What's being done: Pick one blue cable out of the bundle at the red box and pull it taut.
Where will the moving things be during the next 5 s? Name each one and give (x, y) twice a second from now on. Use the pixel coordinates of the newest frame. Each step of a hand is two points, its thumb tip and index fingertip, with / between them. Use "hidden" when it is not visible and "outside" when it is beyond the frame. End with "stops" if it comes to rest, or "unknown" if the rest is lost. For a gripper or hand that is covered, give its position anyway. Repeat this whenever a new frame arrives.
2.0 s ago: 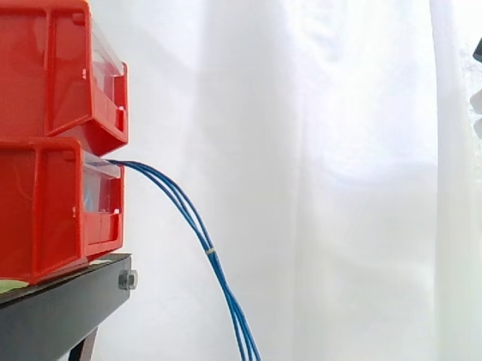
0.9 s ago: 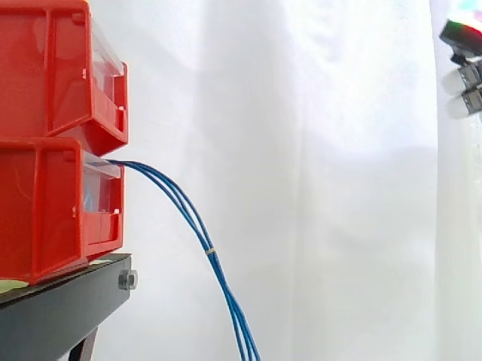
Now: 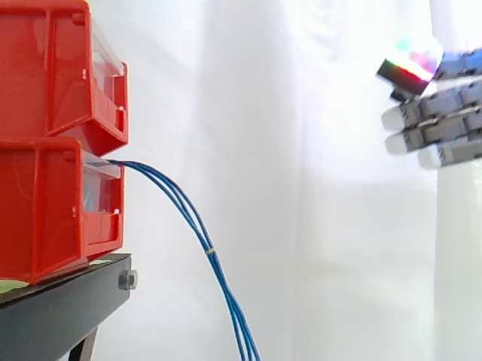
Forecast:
five-fingered robot hand: (480, 0)/(401, 59) (480, 46)/(378, 116) (457, 111)/(352, 158) (435, 139)/(334, 177) (360, 184)/(272, 231) (317, 218)/(235, 268) (300, 240)/(218, 288) (287, 242)/(205, 290) (274, 244)/(191, 292) (264, 246)/(182, 292) (259, 247)/(186, 289)

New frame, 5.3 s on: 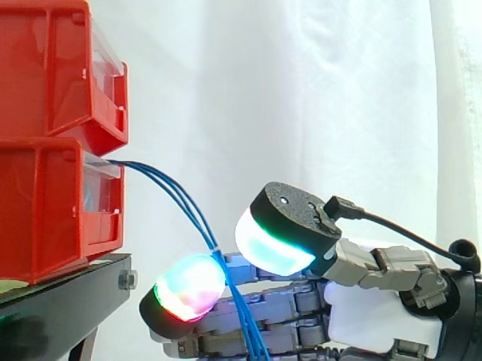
blue cable: (206, 239) (200, 238) (203, 239) (204, 239) (206, 239) (207, 238) (206, 239) (201, 240) (196, 241) (200, 240) (200, 240)
five-fingered robot hand: (257, 248)/(188, 287) (252, 247)/(191, 283) (244, 229)/(186, 268) (240, 234)/(185, 268) (235, 239)/(184, 268) (229, 241)/(182, 265) (229, 248)/(184, 267) (233, 278)/(185, 279) (239, 319)/(184, 294) (234, 271)/(187, 287) (224, 256)/(188, 286)

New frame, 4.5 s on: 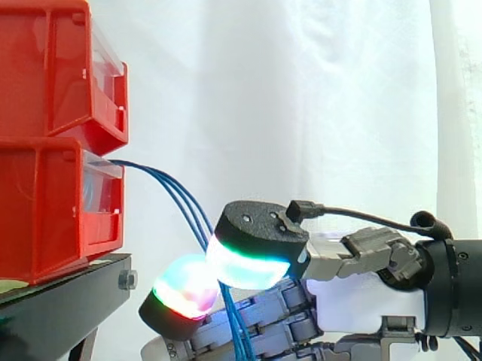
blue cable with tape mark: (210, 232) (210, 235) (221, 233) (233, 231) (241, 228) (244, 223) (248, 219) (245, 226) (245, 229) (253, 225) (256, 222)
blue cable: (200, 240) (200, 240) (213, 235) (225, 230) (234, 225) (238, 221) (241, 217) (237, 224) (238, 228) (244, 224) (247, 220)
blue cable: (205, 237) (207, 236) (218, 233) (229, 229) (237, 225) (240, 221) (243, 217) (241, 224) (242, 228) (248, 223) (251, 220)
five-fingered robot hand: (234, 271)/(187, 287) (224, 256)/(188, 286) (236, 242)/(202, 277) (247, 228)/(216, 267) (258, 224)/(225, 259) (269, 234)/(226, 253) (279, 244)/(227, 247) (277, 245)/(240, 275) (277, 245)/(246, 280) (281, 237)/(248, 265) (284, 230)/(250, 261)

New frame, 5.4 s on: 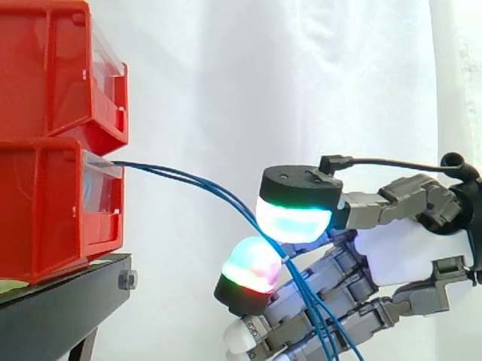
blue cable with tape mark: (255, 222) (255, 225) (260, 220) (261, 219) (263, 219) (263, 219) (263, 217) (261, 224) (260, 232) (262, 237) (271, 241)
blue cable: (247, 219) (247, 224) (252, 220) (253, 217) (254, 215) (256, 217) (256, 214) (254, 221) (252, 228) (253, 234) (260, 237)
blue cable: (251, 220) (251, 224) (257, 218) (258, 218) (259, 217) (259, 218) (260, 216) (259, 223) (257, 231) (260, 237) (269, 240)
five-fingered robot hand: (285, 225)/(253, 264) (285, 236)/(256, 273) (292, 235)/(257, 260) (291, 230)/(258, 259) (290, 224)/(259, 258) (289, 220)/(260, 257) (288, 208)/(261, 256) (291, 221)/(265, 265) (294, 233)/(270, 273) (297, 240)/(275, 276) (300, 238)/(282, 274)

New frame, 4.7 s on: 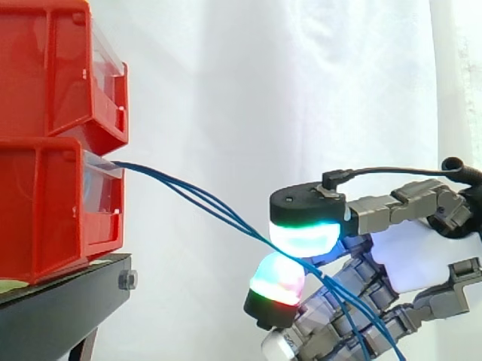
blue cable with tape mark: (265, 240) (276, 242) (282, 233) (270, 214) (270, 214) (273, 217) (273, 218) (269, 216) (264, 216) (263, 212) (261, 211)
blue cable: (255, 237) (264, 237) (268, 227) (205, 229) (207, 235) (198, 232) (191, 229) stops
blue cable: (263, 239) (273, 241) (279, 232) (267, 214) (267, 215) (268, 218) (268, 219) (263, 219) (260, 220) (259, 216) (251, 217)
five-fingered robot hand: (299, 241)/(278, 278) (301, 235)/(285, 272) (298, 222)/(282, 259) (326, 254)/(276, 257) (312, 227)/(276, 257) (303, 222)/(277, 260) (297, 217)/(278, 262) (293, 215)/(278, 264) (292, 213)/(276, 266) (285, 196)/(268, 258) (282, 190)/(264, 254)

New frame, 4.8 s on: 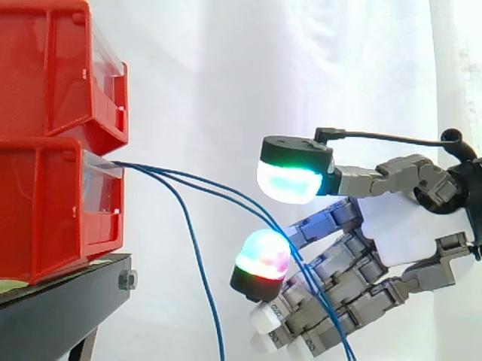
blue cable with tape mark: (262, 210) (260, 212) (258, 214) (258, 215) (260, 216) (263, 223) (273, 215) (283, 202) (295, 212) (297, 223) (291, 244)
blue cable: (191, 229) (188, 230) (186, 230) (185, 230) (185, 230) (183, 230) (182, 230) (182, 230) (181, 230) (179, 231) (176, 233)
blue cable: (258, 214) (240, 222) (221, 229) (213, 232) (211, 232) (208, 232) (205, 232) (203, 232) (204, 234) (198, 234) (182, 235)
five-fingered robot hand: (281, 185)/(264, 254) (282, 198)/(265, 254) (284, 211)/(265, 254) (283, 213)/(266, 253) (279, 209)/(265, 252) (282, 214)/(267, 251) (278, 200)/(263, 235) (273, 180)/(258, 214) (285, 193)/(270, 228) (294, 208)/(281, 244) (303, 233)/(292, 268)

